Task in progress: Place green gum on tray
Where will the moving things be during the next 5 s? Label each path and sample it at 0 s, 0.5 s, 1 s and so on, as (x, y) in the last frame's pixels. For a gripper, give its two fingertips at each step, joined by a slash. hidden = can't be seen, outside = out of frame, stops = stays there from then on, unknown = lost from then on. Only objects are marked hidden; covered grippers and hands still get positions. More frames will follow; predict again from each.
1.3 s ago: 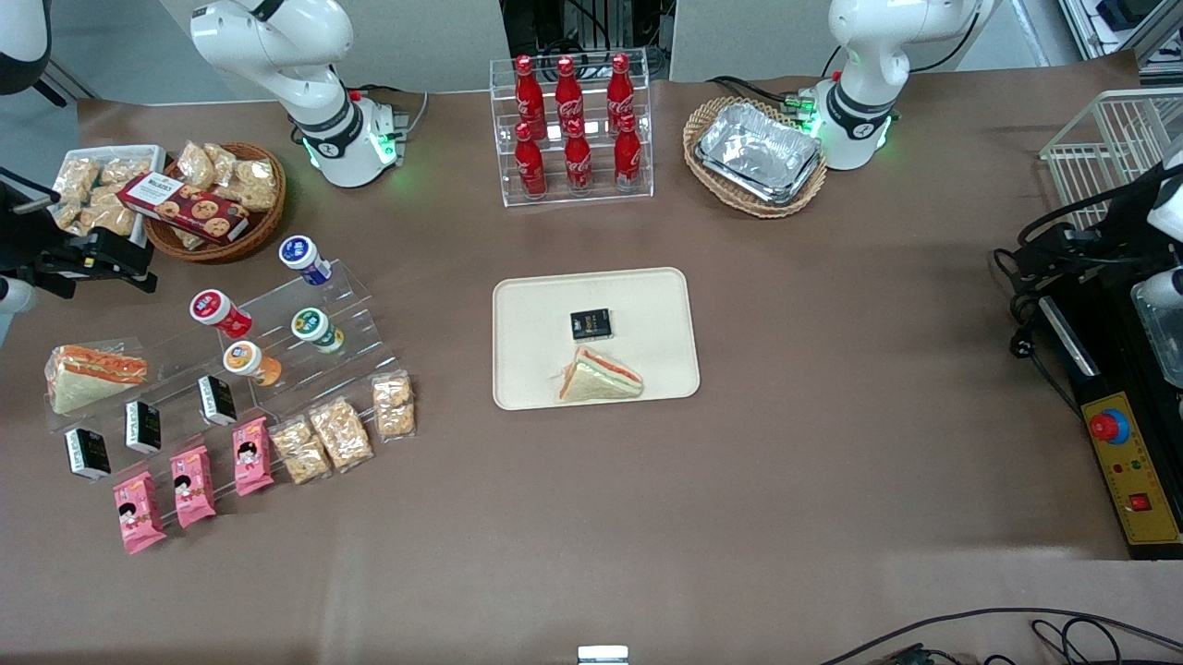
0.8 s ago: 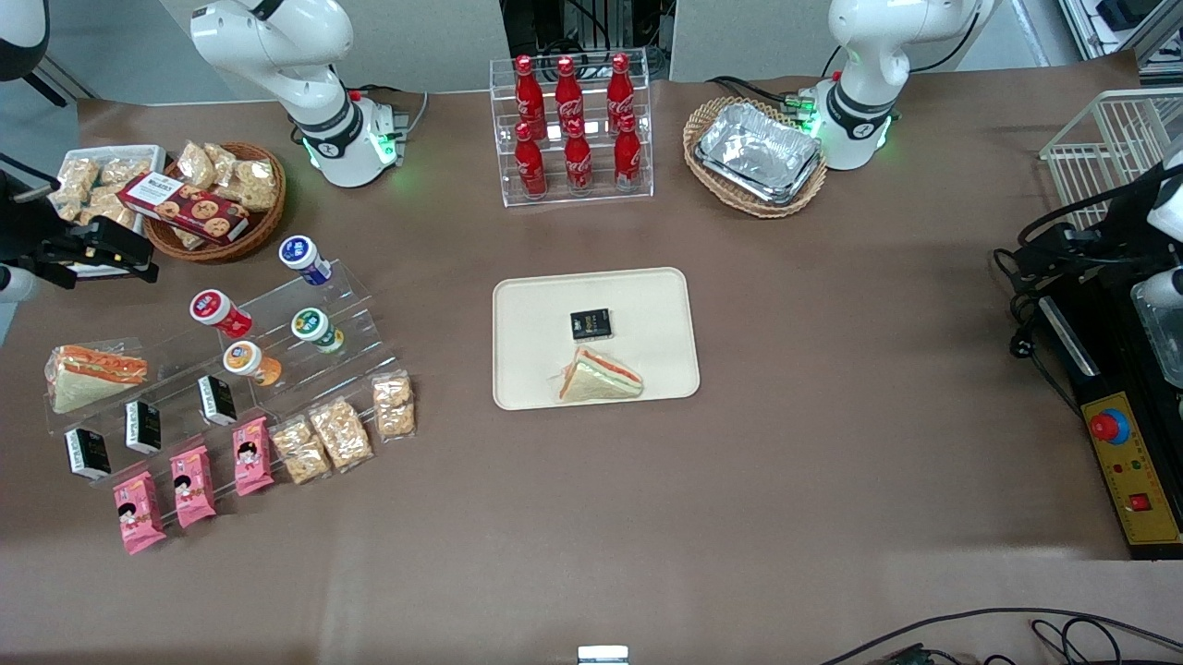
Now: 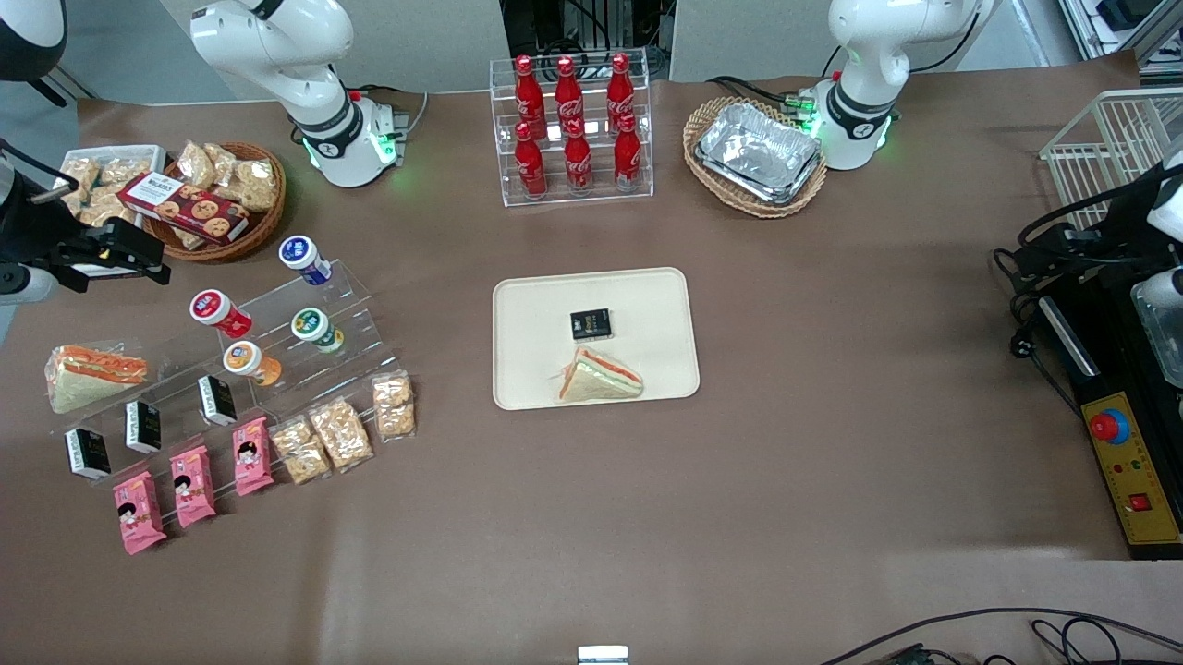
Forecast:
green gum bottle: (316, 329) (316, 329) (316, 329) (316, 329) (316, 329) (316, 329) (316, 329) (316, 329) (316, 330) (312, 330) (291, 311)
gripper: (92, 284)/(166, 277) (105, 281)/(177, 272) (145, 259)/(211, 249) (178, 250)/(240, 239) (250, 300)/(304, 291) (273, 324)/(324, 316) (282, 327)/(331, 320) (289, 332)/(333, 326) (300, 335)/(330, 331) (293, 336)/(324, 332) (262, 314)/(296, 309)

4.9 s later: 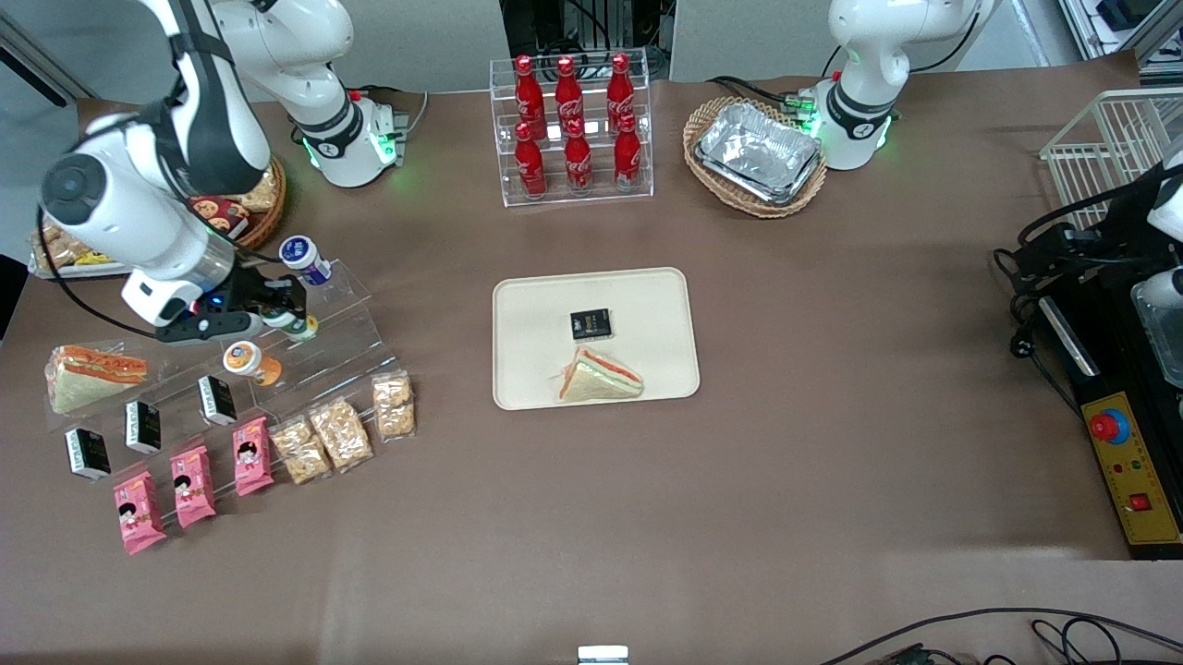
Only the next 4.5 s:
green gum bottle: (294, 320) (282, 277) (291, 223) (381, 198) (464, 210) (497, 235) hidden hidden (529, 294) (529, 294)
gripper: (269, 319)/(302, 314) (246, 285)/(282, 277) (256, 219)/(294, 209) (343, 162)/(384, 154) (453, 197)/(489, 191) (487, 253)/(518, 250) (515, 286)/(544, 283) (515, 296)/(548, 294) (492, 298)/(543, 297) (351, 328)/(415, 322)

